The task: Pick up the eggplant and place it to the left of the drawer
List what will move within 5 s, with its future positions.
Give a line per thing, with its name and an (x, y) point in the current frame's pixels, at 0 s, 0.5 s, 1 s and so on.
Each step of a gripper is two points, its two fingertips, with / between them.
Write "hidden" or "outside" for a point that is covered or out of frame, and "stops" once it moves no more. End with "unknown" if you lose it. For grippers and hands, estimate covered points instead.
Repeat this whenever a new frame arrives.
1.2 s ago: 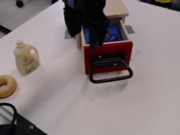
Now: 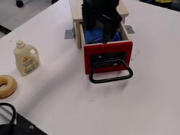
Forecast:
purple toy eggplant: (105, 40) (105, 40) (105, 40) (105, 40) (105, 40) (105, 40) (105, 41) (105, 41) (105, 41) (102, 44) (92, 43)
red-fronted wooden drawer with black handle: (106, 50) (106, 50) (106, 50) (106, 50) (106, 50) (106, 50) (106, 51) (106, 51) (106, 52) (106, 56) (106, 59)
blue sponge: (102, 37) (102, 37) (102, 37) (102, 37) (102, 37) (102, 37) (103, 37) (103, 38) (103, 38) (103, 42) (103, 45)
black robot gripper: (88, 30)/(105, 43) (97, 24)/(113, 37) (105, 24)/(120, 37) (113, 24)/(127, 38) (111, 23)/(125, 37) (104, 24)/(118, 38) (101, 27)/(115, 40) (101, 30)/(115, 43) (100, 33)/(114, 46) (97, 38)/(110, 50) (88, 38)/(99, 49)

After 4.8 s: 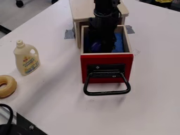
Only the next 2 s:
purple toy eggplant: (100, 46) (82, 37) (64, 28) (47, 46) (46, 67)
black robot gripper: (94, 42)/(105, 53) (77, 33)/(89, 43) (60, 25)/(72, 34) (42, 42)/(57, 52) (41, 63)/(54, 72)

